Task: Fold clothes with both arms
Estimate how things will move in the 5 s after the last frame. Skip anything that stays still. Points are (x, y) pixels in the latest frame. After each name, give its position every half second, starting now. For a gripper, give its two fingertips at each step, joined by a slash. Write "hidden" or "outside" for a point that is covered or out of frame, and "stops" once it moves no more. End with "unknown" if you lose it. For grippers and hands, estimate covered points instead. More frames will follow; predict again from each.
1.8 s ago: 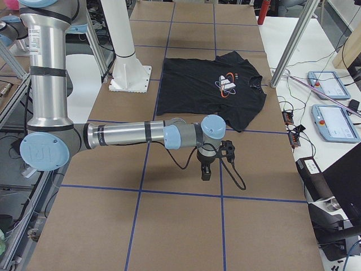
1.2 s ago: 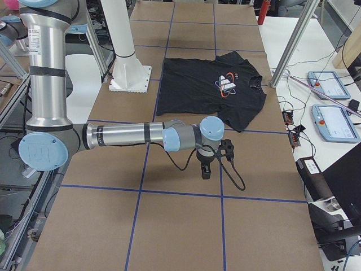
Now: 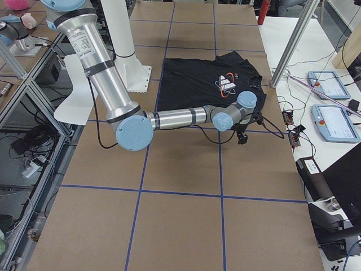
robot's right gripper: (232, 130)/(239, 143) (241, 115)/(247, 127) (243, 116)/(248, 129) (242, 119)/(247, 130) (241, 122)/(245, 132) (238, 126)/(242, 135) (239, 130)/(241, 133) (242, 128)/(242, 128) (239, 106)/(239, 106) (238, 89)/(238, 89) (237, 86)/(237, 86)

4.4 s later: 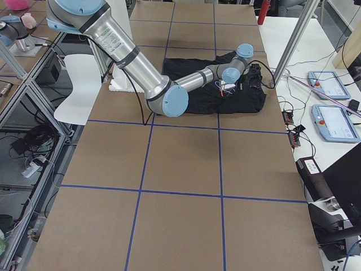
robot's left gripper: outside/(205, 0) outside/(205, 0) outside/(206, 0) (212, 5)/(208, 7) (218, 20)/(215, 22) (228, 35)/(225, 38) (230, 43)/(228, 47) (232, 46)/(230, 50) (233, 49)/(232, 52) stops
robot's right gripper: (238, 90)/(238, 90) (237, 86)/(237, 86) (236, 86)/(236, 87) (231, 78)/(232, 87) (221, 86)/(221, 96) (209, 92)/(209, 103) (207, 92)/(207, 104) stops

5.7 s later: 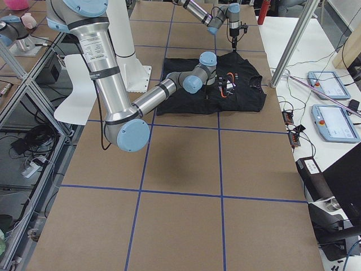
robot's left gripper: (234, 51)/(234, 53) (234, 52)/(234, 53) (234, 52)/(234, 52) (237, 49)/(237, 49) (239, 56)/(239, 56) (242, 60)/(242, 60) (238, 61)/(240, 64) (230, 54)/(231, 56) (217, 43)/(218, 44) (209, 36)/(210, 36) (209, 35)/(209, 35)
robot's right gripper: (207, 95)/(207, 107) (206, 96)/(206, 108) (206, 96)/(206, 108) (205, 94)/(206, 106) (205, 93)/(205, 105) (205, 93)/(205, 105) (205, 93)/(205, 105) (205, 89)/(202, 101) (193, 86)/(185, 96) (177, 93)/(168, 102) (167, 104)/(159, 112)

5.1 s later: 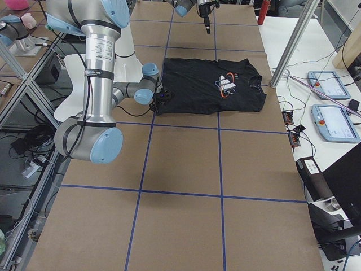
robot's left gripper: (209, 35)/(209, 34) (208, 35)/(208, 34) (208, 34)/(208, 34) (208, 34)/(207, 33) (206, 33)/(206, 32) (198, 32)/(199, 31) (183, 40)/(185, 40) (175, 49)/(177, 52) (172, 54)/(174, 57) (167, 57)/(169, 60) (166, 58)/(167, 61)
robot's right gripper: (166, 105)/(159, 113) (162, 107)/(155, 115) (161, 109)/(154, 117) (159, 113)/(157, 115) (158, 110)/(158, 111) (154, 106)/(154, 106) (151, 106)/(151, 106) stops

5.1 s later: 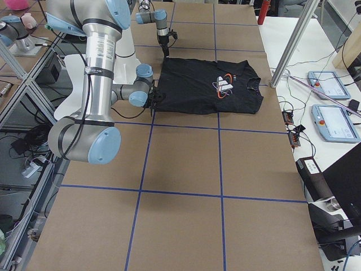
black printed T-shirt: (208, 87) (208, 87) (208, 87) (208, 87) (207, 87) (207, 86) (202, 87) (199, 87) (205, 87) (210, 87) (216, 87)
robot's left gripper: (166, 58)/(167, 61) (166, 58)/(167, 61) (165, 57)/(167, 60) (164, 58)/(165, 60) (164, 59)/(165, 60) (164, 57)/(164, 57) (162, 51)/(162, 51) (158, 47)/(158, 47) (164, 42)/(164, 42) (189, 39)/(189, 39) (206, 42)/(206, 42)
robot's right gripper: (151, 108)/(151, 108) (151, 108)/(151, 108) (151, 108)/(151, 108) (151, 108)/(151, 108) (151, 108)/(151, 108) (151, 108)/(151, 109) (150, 109)/(150, 109) (145, 109)/(145, 109) (156, 105)/(156, 105) (184, 96)/(184, 96) (212, 92)/(212, 92)

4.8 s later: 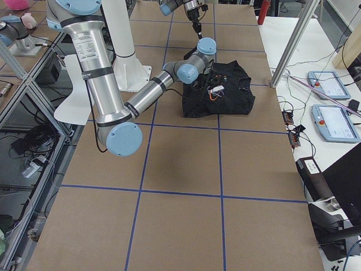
black printed T-shirt: (214, 87) (220, 87) (223, 86) stops
robot's left gripper: (201, 40)/(201, 40) (218, 46)/(218, 46) (231, 48)/(231, 48) (235, 50)/(235, 50) stops
robot's right gripper: (202, 90)/(202, 91) (227, 96)/(227, 97) (239, 103)/(239, 103) (240, 108)/(240, 108) (244, 103)/(239, 107) (231, 103)/(223, 108) (213, 106)/(204, 113) (206, 106)/(198, 112) (204, 107)/(197, 113) (202, 109)/(198, 112) (200, 109)/(200, 109)

